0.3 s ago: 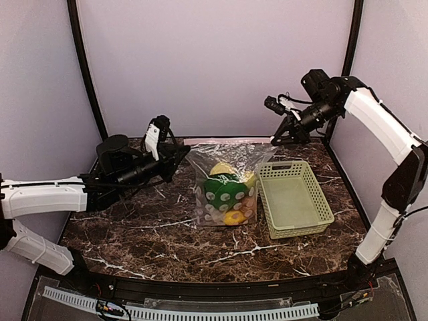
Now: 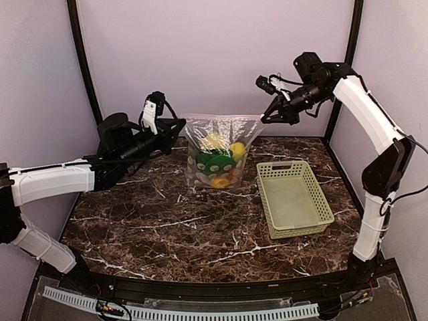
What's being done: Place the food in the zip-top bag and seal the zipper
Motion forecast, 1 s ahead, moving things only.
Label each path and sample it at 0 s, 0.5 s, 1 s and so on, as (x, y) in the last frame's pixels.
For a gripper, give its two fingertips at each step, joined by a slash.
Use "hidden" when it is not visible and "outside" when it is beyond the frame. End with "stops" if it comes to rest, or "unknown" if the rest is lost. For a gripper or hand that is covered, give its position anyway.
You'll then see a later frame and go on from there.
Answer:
clear zip-top bag of toy food: (219, 150) (217, 205) (219, 207)
robot's left gripper: (185, 122)/(185, 122) (159, 160)/(169, 173) (124, 130)/(149, 135)
robot's right gripper: (262, 121)/(262, 120) (265, 191)/(262, 180) (296, 130)/(312, 114)

